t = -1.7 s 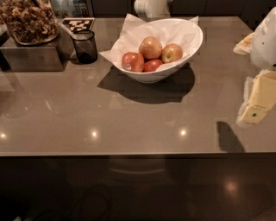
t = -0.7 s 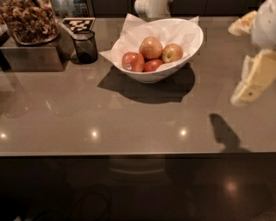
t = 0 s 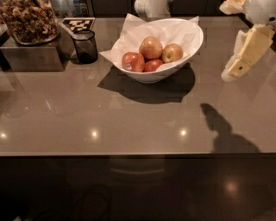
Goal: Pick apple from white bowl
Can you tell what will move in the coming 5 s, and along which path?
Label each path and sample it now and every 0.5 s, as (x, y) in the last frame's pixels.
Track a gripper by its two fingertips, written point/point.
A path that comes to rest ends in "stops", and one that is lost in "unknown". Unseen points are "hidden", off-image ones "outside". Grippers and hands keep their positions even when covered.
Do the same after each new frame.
robot gripper: (226, 77)/(222, 9) (218, 71)/(217, 10) (210, 64)/(213, 12) (203, 58)/(208, 16) (192, 55)/(196, 19) (182, 54)/(184, 20) (177, 52)/(179, 20) (173, 51)/(176, 20) (170, 46)/(172, 24) (168, 42)/(169, 27) (168, 47)/(171, 23)

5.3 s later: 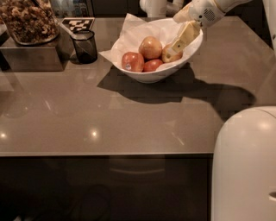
yellow-red apple: (172, 54) (172, 54) (172, 54) (172, 54) (172, 54) (173, 53) (175, 53) (174, 53) (173, 50) (173, 48) (173, 41)
robot gripper: (170, 52)/(175, 19) (170, 54)/(175, 24) (168, 56)/(172, 27) (167, 58)/(171, 32) (166, 60)/(171, 36) (164, 60)/(169, 39) (164, 62)/(169, 41) (164, 61)/(167, 44) (163, 58)/(166, 45) (164, 54)/(166, 39) (165, 46)/(166, 29)

